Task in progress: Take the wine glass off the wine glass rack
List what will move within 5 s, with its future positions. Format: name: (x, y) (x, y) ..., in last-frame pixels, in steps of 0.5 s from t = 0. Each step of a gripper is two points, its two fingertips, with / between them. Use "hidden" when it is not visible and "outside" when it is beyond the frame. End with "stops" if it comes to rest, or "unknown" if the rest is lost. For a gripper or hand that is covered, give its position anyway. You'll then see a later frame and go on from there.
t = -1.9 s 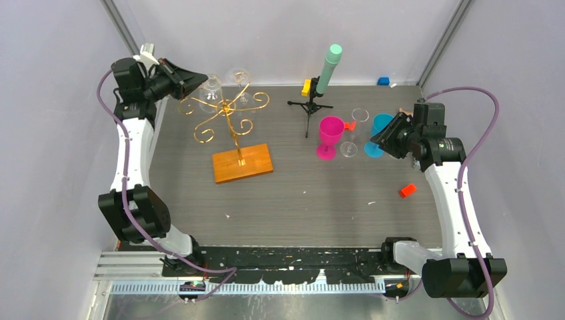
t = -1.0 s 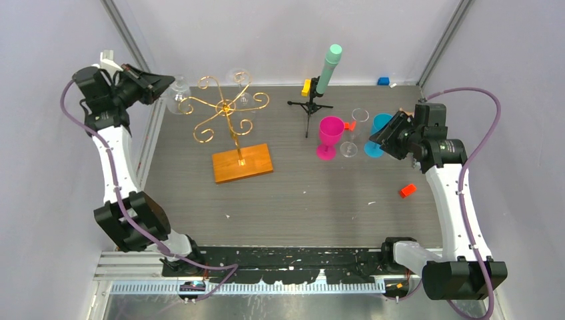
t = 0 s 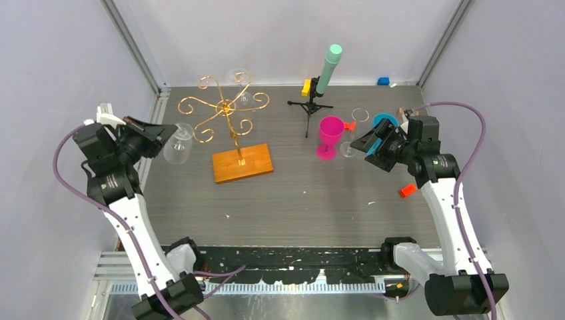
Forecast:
clear round wine glass: (179, 143) (191, 159) (216, 162) (250, 143) (280, 126) (287, 123) (283, 123) (280, 122) (278, 123) (295, 128) (325, 145)
robot's left gripper: (173, 127)/(174, 126) (187, 144)/(187, 144) (214, 147)/(214, 146) (241, 133)/(241, 132) (266, 108)/(266, 108) (273, 104)/(273, 104) (259, 105)/(259, 105) (251, 102)/(251, 102) (255, 103)/(250, 99) (250, 117)/(238, 107) (217, 119)/(234, 132)
robot's right gripper: (353, 145)/(366, 157) (339, 153)/(352, 164) (320, 157)/(332, 168) (299, 152)/(303, 161) (305, 140)/(301, 148) (310, 134)/(300, 136) (306, 137)/(295, 134) (296, 132)/(291, 131) (294, 130)/(293, 130) (301, 133)/(301, 133) (325, 143)/(326, 143)

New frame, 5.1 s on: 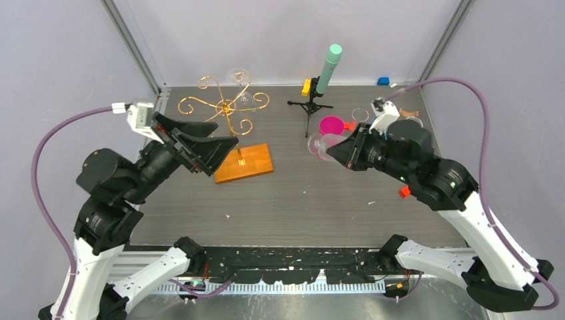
clear round wine glass: (328, 147) (352, 155) (373, 166) (387, 173) stops
robot's left gripper: (219, 122)/(239, 134) (217, 129)/(241, 141) (218, 132)/(243, 145) (219, 128)/(245, 139) (223, 105)/(251, 110) (221, 80)/(231, 73) (222, 79)/(231, 71) (229, 80)/(235, 71) (233, 77)/(234, 74) (232, 77)/(233, 73) (229, 75)/(231, 70)
robot's right gripper: (330, 150)/(331, 150) (345, 169)/(347, 169) (370, 170)/(372, 170) (377, 167)/(383, 171) (380, 146)/(395, 157) (392, 141)/(409, 152) (392, 145)/(410, 155) (389, 147)/(408, 156) stops

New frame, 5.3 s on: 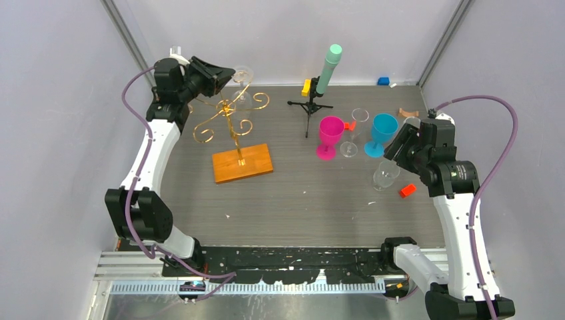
clear slender wine glass: (243, 90) (247, 92) (247, 91) (248, 90) (243, 90) (248, 75) (258, 66) (291, 92) (294, 127) (294, 150) (295, 153)
robot's left gripper: (232, 74)/(233, 71) (236, 73)/(237, 69) (237, 72)/(237, 72) (240, 72)/(240, 72) (232, 75)/(232, 74) (221, 60)/(221, 60) (255, 45)/(255, 45) (286, 74)/(286, 74) (288, 116)/(288, 116) (283, 130)/(283, 130) (282, 131)/(282, 131)
robot's right gripper: (388, 150)/(405, 159) (389, 151)/(406, 160) (389, 151)/(406, 160) (388, 152)/(405, 161) (388, 152)/(404, 161) (386, 152)/(402, 161) (383, 152)/(400, 161) (356, 141)/(368, 148) (329, 140)/(335, 136) (296, 162)/(303, 148) (286, 149)/(288, 145)

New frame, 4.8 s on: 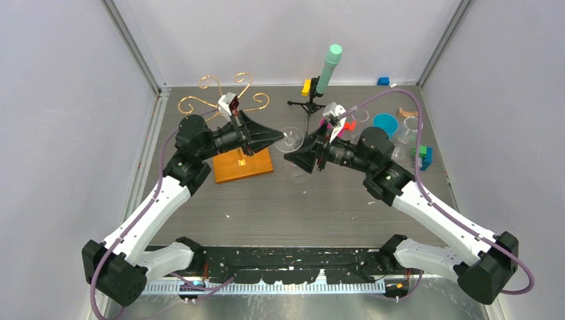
clear slender wine glass: (295, 154) (295, 153) (319, 128) (328, 122) (329, 122) (328, 120) (325, 119) (323, 132) (320, 157) (324, 166) (328, 172)
robot's left gripper: (282, 134)/(282, 134) (281, 134)/(280, 124) (280, 138)/(280, 129) (296, 143)/(299, 137) (307, 132)/(305, 123) (307, 123)/(307, 122) (307, 120)/(307, 120) (313, 137)/(314, 137) (313, 159)/(313, 159) (331, 164)/(331, 165) (331, 168)/(335, 171)
robot's right gripper: (286, 154)/(291, 144) (288, 143)/(288, 142) (324, 111)/(325, 111) (340, 106)/(340, 107) (335, 107)/(336, 108) (338, 105)/(337, 105) (338, 109)/(338, 114) (351, 122)/(358, 129) (372, 146)/(388, 153) (384, 153)/(401, 161) (386, 155)/(402, 164)

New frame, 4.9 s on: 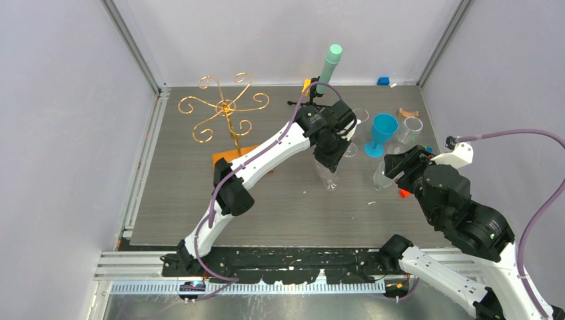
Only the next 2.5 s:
robot's left gripper: (331, 169)/(334, 170) (334, 162)/(345, 169) (323, 138)/(345, 152) (229, 139)/(262, 146) (151, 161)/(184, 161) (124, 167)/(156, 165)
robot's right gripper: (386, 155)/(403, 163) (385, 156)/(402, 164) (384, 155)/(405, 165) (386, 150)/(412, 162) (392, 143)/(420, 155) (464, 147)/(492, 168)

